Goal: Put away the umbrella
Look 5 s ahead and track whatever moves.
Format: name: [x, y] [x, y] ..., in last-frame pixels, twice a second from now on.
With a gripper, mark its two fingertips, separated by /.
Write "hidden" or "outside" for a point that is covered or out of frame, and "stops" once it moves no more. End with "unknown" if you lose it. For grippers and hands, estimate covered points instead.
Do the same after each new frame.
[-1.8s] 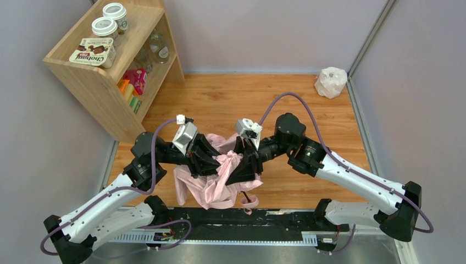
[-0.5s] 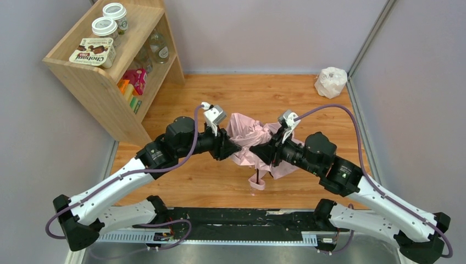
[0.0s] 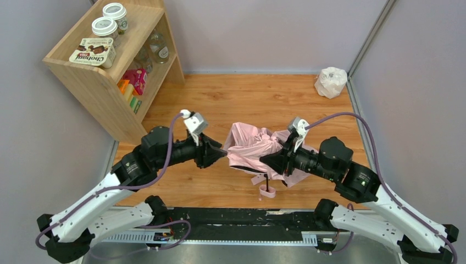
pink folding umbrella: [265, 154] [267, 155] [269, 157] [275, 147] [277, 139] [274, 139] [267, 137] [265, 137] [268, 135] [282, 116] [285, 118]
robot's left gripper: [223, 146]/[228, 152] [227, 156]/[228, 157] [216, 132]/[229, 139] [253, 134]/[254, 135] [253, 137]/[256, 140] [222, 130]/[233, 134] [229, 150]/[239, 152] [229, 150]/[239, 150] [243, 146]/[243, 146] [231, 139]/[237, 138] [213, 142]/[220, 141]
robot's right gripper: [260, 159]/[263, 155] [262, 160]/[264, 157] [264, 170]/[265, 165] [264, 151]/[266, 147] [265, 139]/[268, 136] [266, 142]/[268, 139] [254, 136]/[256, 134] [251, 140]/[253, 137] [252, 139]/[254, 136] [268, 125]/[271, 123] [263, 126]/[265, 123]

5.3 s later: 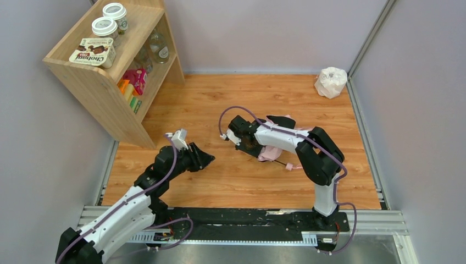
pink folding umbrella: [273, 140] [263, 149] [260, 152] [260, 153] stops
robot's left gripper: [209, 157]/[214, 156] [213, 168]/[219, 161] [224, 160]/[229, 150] [232, 161]/[236, 150] [238, 157]/[239, 152] [234, 161]/[236, 156] stops
robot's right gripper: [257, 155]/[258, 152] [246, 166]/[247, 164] [243, 168]/[245, 166] [243, 168]/[244, 166] [244, 168]/[246, 165] [239, 167]/[245, 159] [247, 151]/[264, 138] [260, 151]/[275, 148] [258, 162]/[267, 163] [262, 161]/[265, 161] [247, 155]/[265, 145]

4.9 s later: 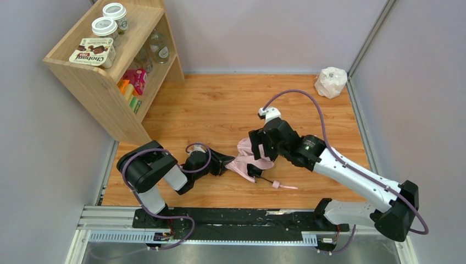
pink folding umbrella: [258, 156] [258, 156] [258, 156] [257, 156] [249, 153] [240, 149] [236, 147] [234, 146] [234, 146] [237, 147] [238, 150]
robot's left gripper: [233, 162]/[234, 157] [232, 162]/[234, 158] [232, 163]/[234, 158] [232, 163]/[233, 158] [225, 160]/[227, 155] [216, 155]/[218, 150] [200, 151]/[206, 141] [207, 159]/[212, 147] [213, 155]/[218, 143] [218, 148]/[220, 145] [219, 151]/[221, 146]
robot's right gripper: [253, 150]/[272, 143] [246, 163]/[252, 158] [246, 166]/[259, 155] [236, 180]/[246, 160] [236, 168]/[243, 159] [227, 163]/[232, 156] [222, 159]/[226, 155] [222, 157]/[225, 155] [222, 157]/[225, 155] [224, 155]/[227, 153] [227, 158]/[236, 152]

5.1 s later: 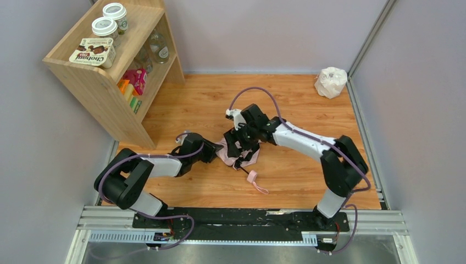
robot's left gripper: [218, 151]/[221, 147] [217, 154]/[219, 149] [216, 152]/[219, 147] [209, 156]/[217, 145] [211, 153]/[217, 142] [215, 158]/[222, 145] [221, 155]/[225, 147] [223, 152]/[223, 152] [223, 152]/[223, 152] [221, 152]/[221, 152] [209, 158]/[216, 146]
robot's right gripper: [228, 156]/[240, 147] [226, 167]/[236, 150] [228, 159]/[231, 155] [226, 159]/[228, 156] [225, 161]/[227, 160] [224, 161]/[226, 160] [226, 161]/[227, 159] [228, 159]/[236, 155] [228, 160]/[242, 147] [230, 161]/[235, 157] [228, 160]/[230, 158]

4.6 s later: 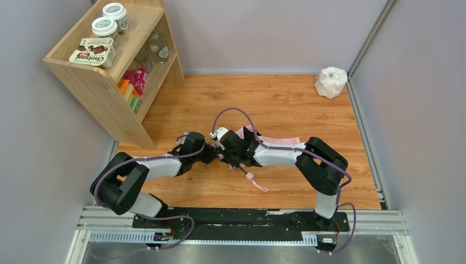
pink folding umbrella: [240, 150] [236, 151] [233, 152] [233, 154] [234, 156] [232, 158] [231, 158] stops
robot's left gripper: [221, 151]/[221, 151] [209, 157]/[215, 146] [214, 160]/[221, 148] [219, 156]/[222, 150] [216, 156]/[219, 151] [214, 158]/[217, 152] [213, 159]/[216, 153] stops
robot's right gripper: [230, 160]/[233, 158] [228, 161]/[230, 159] [226, 166]/[228, 164] [226, 166]/[228, 164] [222, 169]/[235, 160] [220, 164]/[224, 158] [215, 166]/[216, 163] [239, 183]/[241, 180] [217, 165]/[217, 165] [213, 171]/[213, 171] [215, 171]/[215, 171]

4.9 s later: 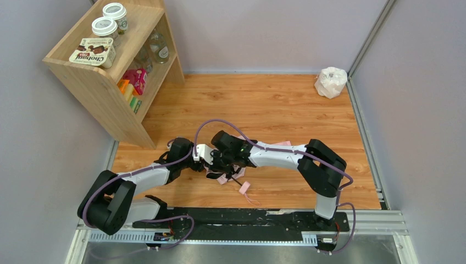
robot's left gripper: [211, 161]/[214, 155] [211, 160]/[214, 154] [211, 161]/[214, 155] [212, 163]/[215, 157] [211, 163]/[214, 157] [202, 154]/[209, 144] [205, 159]/[212, 149] [210, 154]/[219, 143] [215, 165]/[223, 153] [223, 155]/[224, 154] [224, 156]/[225, 154]
robot's right gripper: [214, 170]/[214, 170] [232, 184]/[232, 184] [213, 162]/[226, 144] [215, 175]/[224, 158] [218, 170]/[222, 164] [218, 168]/[221, 163] [220, 165]/[223, 163] [220, 165]/[223, 163] [221, 165]/[224, 164] [223, 164]/[226, 162] [223, 173]/[234, 159]

